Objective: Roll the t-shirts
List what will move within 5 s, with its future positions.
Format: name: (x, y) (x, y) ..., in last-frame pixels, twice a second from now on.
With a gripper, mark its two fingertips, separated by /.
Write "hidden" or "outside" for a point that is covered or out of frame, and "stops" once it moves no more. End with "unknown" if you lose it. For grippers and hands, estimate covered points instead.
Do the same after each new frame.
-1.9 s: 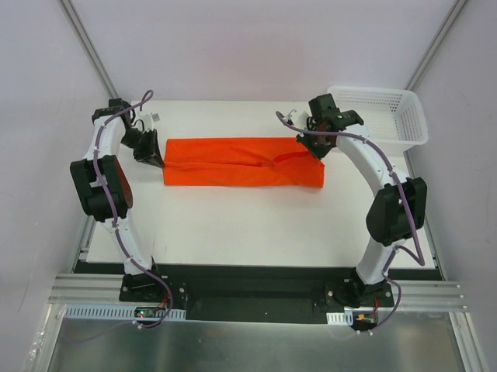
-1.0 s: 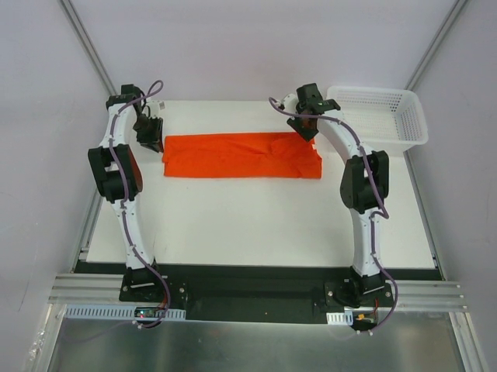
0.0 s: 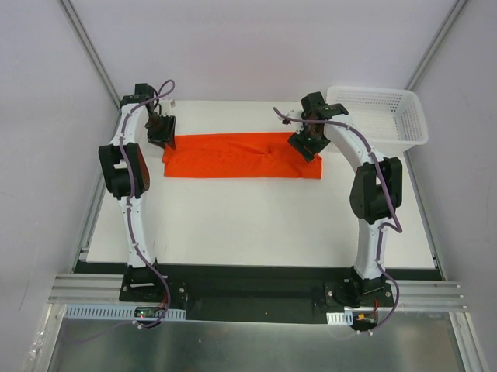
orange t-shirt: (242, 156) (242, 157) (241, 174) (241, 177) (241, 177) (241, 177) (241, 177) (241, 177) (241, 177) (241, 175) (238, 172)
robot's left gripper: (166, 147)/(175, 147) (169, 162)/(176, 162) (167, 192)/(173, 192) (163, 177)/(171, 177) (167, 172)/(173, 172) (170, 178)/(174, 178) (171, 178)/(172, 178) (169, 179)/(170, 179) (169, 183)/(170, 183) (168, 180)/(169, 180) (163, 175)/(164, 175)
robot's right gripper: (308, 161)/(320, 149) (308, 170)/(317, 160) (315, 191)/(319, 186) (314, 175)/(326, 165) (310, 164)/(323, 154) (308, 160)/(320, 151) (301, 156)/(312, 146) (298, 159)/(305, 154) (300, 156)/(300, 155) (302, 151)/(302, 151) (301, 140)/(301, 140)

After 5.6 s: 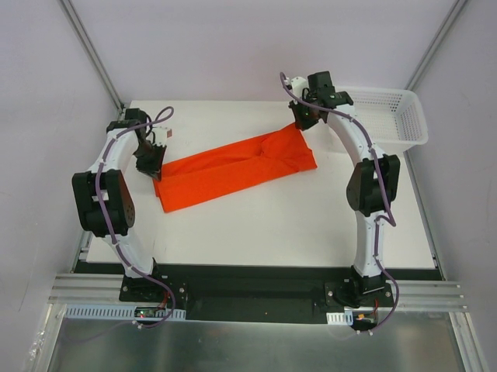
orange t-shirt: (235, 167) (234, 168) (235, 172) (235, 178) (234, 178) (231, 177) stops
robot's left gripper: (159, 179)/(160, 179) (158, 182)/(159, 183) (157, 197)/(158, 198) (154, 199)/(155, 199) (154, 185)/(155, 185) (150, 178)/(154, 179) (146, 178)/(150, 179) (167, 198)/(168, 198) (167, 201)/(167, 202) (164, 201)/(164, 201) (168, 193)/(169, 194)
robot's right gripper: (297, 127)/(297, 126) (302, 132)/(302, 131) (307, 165)/(307, 164) (302, 147)/(302, 146) (297, 138)/(297, 138) (294, 146)/(299, 143) (302, 162)/(310, 155) (310, 182)/(316, 176) (311, 190)/(314, 188) (314, 187)/(319, 183) (315, 168)/(321, 163)

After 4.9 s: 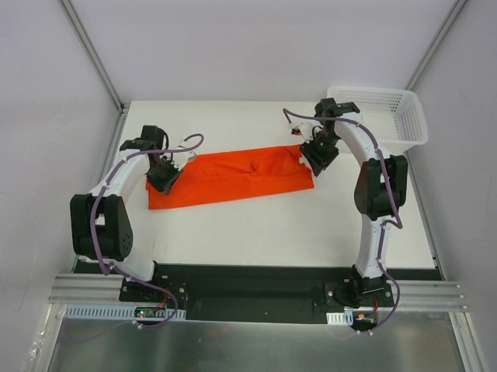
orange t-shirt: (230, 177) (230, 177) (233, 182) (237, 189) (237, 193) (231, 187) (235, 182) (249, 179) (262, 176) stops
robot's left gripper: (166, 192)/(168, 193) (169, 200)/(169, 200) (175, 211)/(176, 212) (185, 226)/(185, 227) (185, 223)/(186, 225) (196, 220)/(197, 223) (217, 216)/(218, 218) (249, 217)/(250, 219) (278, 210)/(279, 214) (248, 162)/(265, 176) (227, 220)/(242, 219)
robot's right gripper: (316, 175)/(322, 169) (314, 158)/(314, 158) (301, 159)/(301, 159) (295, 142)/(295, 142) (299, 176)/(299, 176) (288, 148)/(288, 148) (298, 121)/(298, 121) (289, 134)/(289, 134) (284, 125)/(284, 124) (299, 111)/(322, 103) (292, 224)/(308, 227)

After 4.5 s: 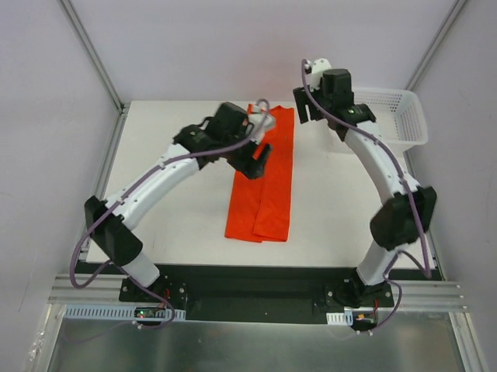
orange t-shirt: (264, 176) (264, 176) (264, 176) (264, 176) (265, 174) (267, 171) (266, 164) (265, 161) stops
robot's left gripper: (248, 162)/(265, 176) (227, 220)/(242, 219) (224, 235)/(238, 232) (227, 235)/(235, 233) (239, 233)/(239, 233) (241, 219)/(242, 219) (240, 206)/(241, 206) (236, 204)/(237, 204) (229, 199)/(237, 196) (226, 185)/(227, 185) (230, 211)/(231, 211)
robot's right gripper: (299, 111)/(322, 103) (292, 225)/(308, 227) (279, 236)/(291, 241) (280, 237)/(285, 239) (285, 240)/(286, 240) (288, 231)/(289, 231) (286, 214)/(286, 214) (285, 209)/(286, 209) (285, 202)/(286, 203) (291, 187)/(299, 187) (278, 203)/(279, 203)

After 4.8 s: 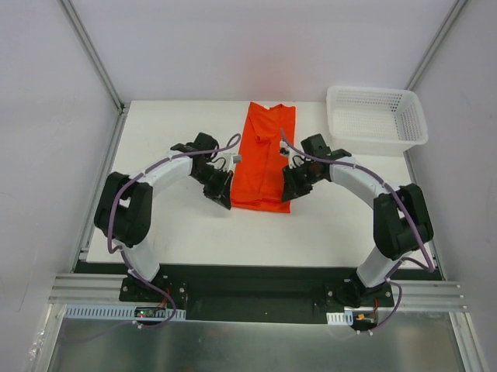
orange t-shirt: (265, 159) (265, 159) (265, 159) (265, 159) (265, 160) (263, 169) stops
robot's left gripper: (230, 207)/(231, 207) (233, 198)/(234, 198) (227, 184)/(233, 188) (239, 196)/(237, 211) (240, 201)/(240, 202) (247, 212)/(247, 213) (244, 214)/(244, 214) (234, 216)/(238, 223) (226, 216)/(229, 235) (237, 213)/(238, 231) (242, 216)/(242, 221)
robot's right gripper: (282, 201)/(284, 200) (277, 202)/(278, 202) (275, 182)/(284, 178) (310, 171)/(328, 165) (314, 200)/(331, 186) (286, 228)/(290, 204) (278, 234)/(279, 211) (278, 221)/(278, 219) (278, 211)/(279, 210) (280, 215)/(280, 214) (281, 218)/(281, 216)

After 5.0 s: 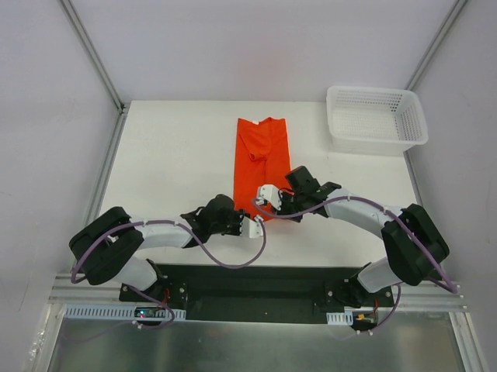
robot's left gripper: (242, 217)/(242, 220) (238, 220)/(238, 221) (237, 219)/(237, 220) (231, 208)/(232, 213) (216, 199)/(221, 210) (234, 201)/(234, 218) (241, 204)/(239, 218) (240, 208)/(240, 209) (244, 217)/(244, 217) stops
robot's right gripper: (281, 218)/(281, 216) (284, 220)/(284, 218) (287, 226)/(287, 224) (284, 220)/(284, 219) (284, 216)/(284, 215) (285, 215)/(285, 215) (285, 215)/(285, 214) (282, 209)/(287, 207) (312, 186)/(322, 170) (288, 228)/(288, 208) (280, 225)/(280, 213)

